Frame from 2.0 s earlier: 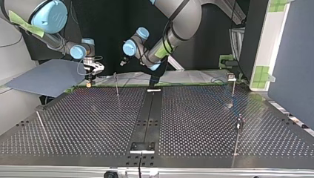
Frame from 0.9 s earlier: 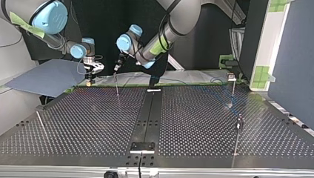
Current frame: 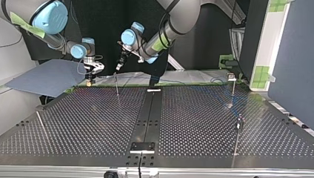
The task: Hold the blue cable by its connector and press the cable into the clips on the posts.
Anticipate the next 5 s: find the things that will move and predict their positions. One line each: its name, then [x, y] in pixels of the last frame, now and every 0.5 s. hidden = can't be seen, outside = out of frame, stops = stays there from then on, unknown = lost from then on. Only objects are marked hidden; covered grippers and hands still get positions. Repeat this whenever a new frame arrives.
robot's left gripper: [119, 67] [119, 68] [119, 67] [119, 67] [121, 67] [121, 65] [128, 70] [135, 68] [140, 63] [145, 59] [151, 57]

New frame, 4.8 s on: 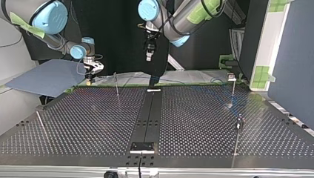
blue cable: [185, 85] [184, 85] [183, 86] [182, 87] [180, 88] [179, 89] stops
robot's left gripper: [149, 57] [154, 55] [155, 50] [162, 45] [165, 41] [162, 44] stops
robot's right gripper: [92, 82] [91, 83] [86, 84] [81, 90] [80, 94] [78, 94] [80, 90] stops

